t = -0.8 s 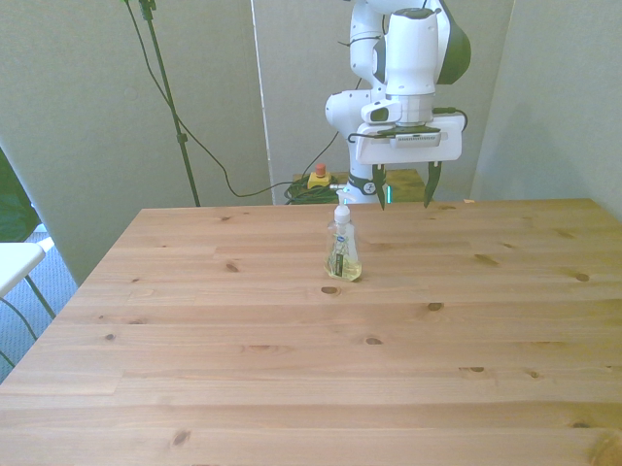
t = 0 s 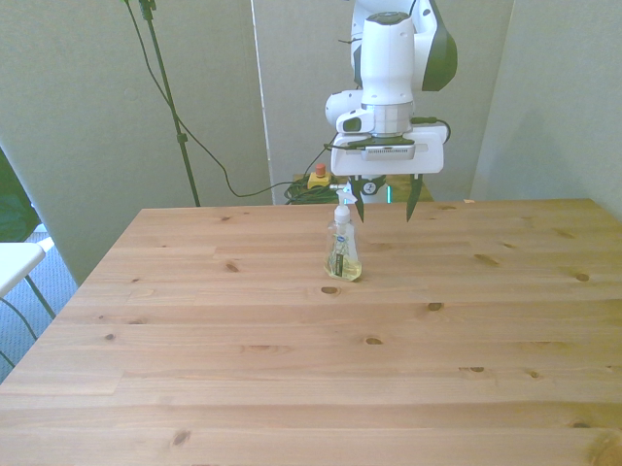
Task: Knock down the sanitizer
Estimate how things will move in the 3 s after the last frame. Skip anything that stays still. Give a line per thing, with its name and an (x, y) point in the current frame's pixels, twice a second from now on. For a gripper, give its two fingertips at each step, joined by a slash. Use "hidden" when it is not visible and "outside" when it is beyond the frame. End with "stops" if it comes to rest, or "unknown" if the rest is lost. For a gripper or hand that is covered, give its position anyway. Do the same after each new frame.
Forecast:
clear sanitizer pump bottle: (343, 244) (343, 244) (343, 244) (342, 244) (323, 283) (311, 309) (311, 310)
robot gripper: (363, 222)/(407, 221) (369, 230)/(397, 229) (376, 237)/(387, 237) (364, 238)/(366, 238) (342, 252)/(345, 252) (320, 274)/(323, 274) (307, 286)/(310, 286)

